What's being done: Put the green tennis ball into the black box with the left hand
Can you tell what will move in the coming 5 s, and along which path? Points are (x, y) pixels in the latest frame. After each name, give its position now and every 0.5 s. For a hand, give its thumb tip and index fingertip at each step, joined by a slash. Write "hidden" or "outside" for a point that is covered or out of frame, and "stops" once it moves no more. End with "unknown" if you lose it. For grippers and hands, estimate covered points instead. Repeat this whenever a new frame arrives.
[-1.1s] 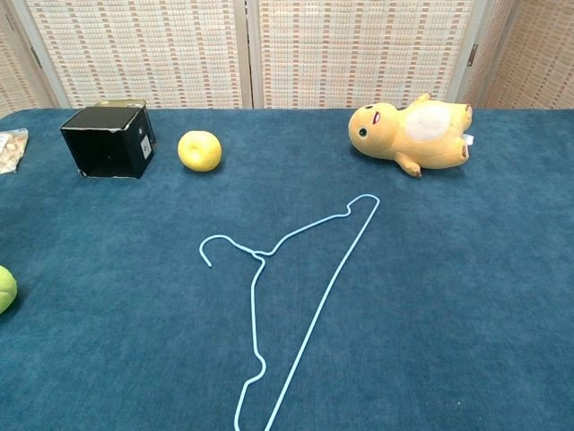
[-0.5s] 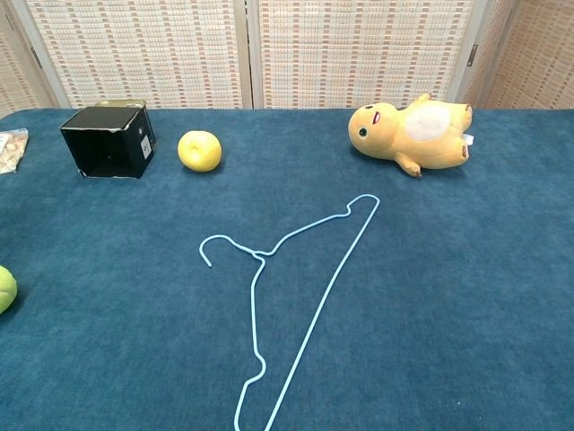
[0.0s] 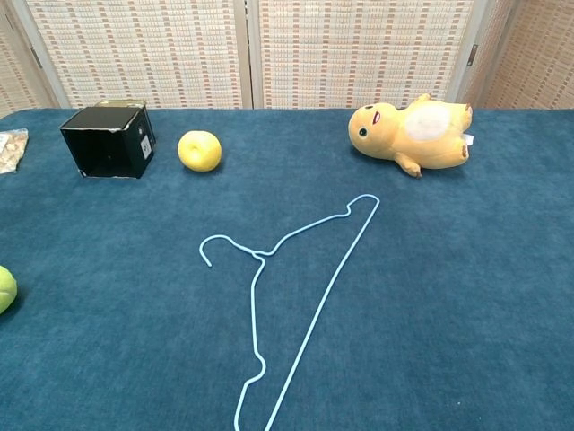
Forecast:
green tennis ball: (0, 289) (0, 289) (0, 289) (0, 289) (7, 277) (31, 248) (50, 223) (82, 197) (99, 183) (105, 166) (110, 150)
left robot hand: outside outside outside outside outside (29, 282)/(17, 276) (56, 251)/(42, 244) (82, 219)/(71, 213) (117, 198)/(103, 195) (112, 185)/(100, 180) (106, 183)/(96, 176)

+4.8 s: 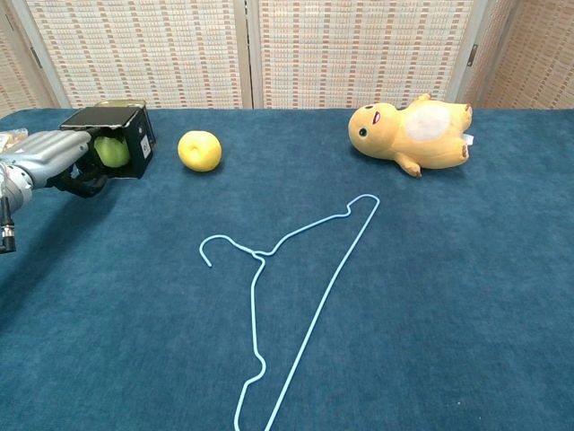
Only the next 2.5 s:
left robot hand: (105, 178)/(93, 171) (108, 192)/(100, 184) (103, 200)/(97, 191) (83, 206)/(74, 198) (30, 218)/(18, 211) outside

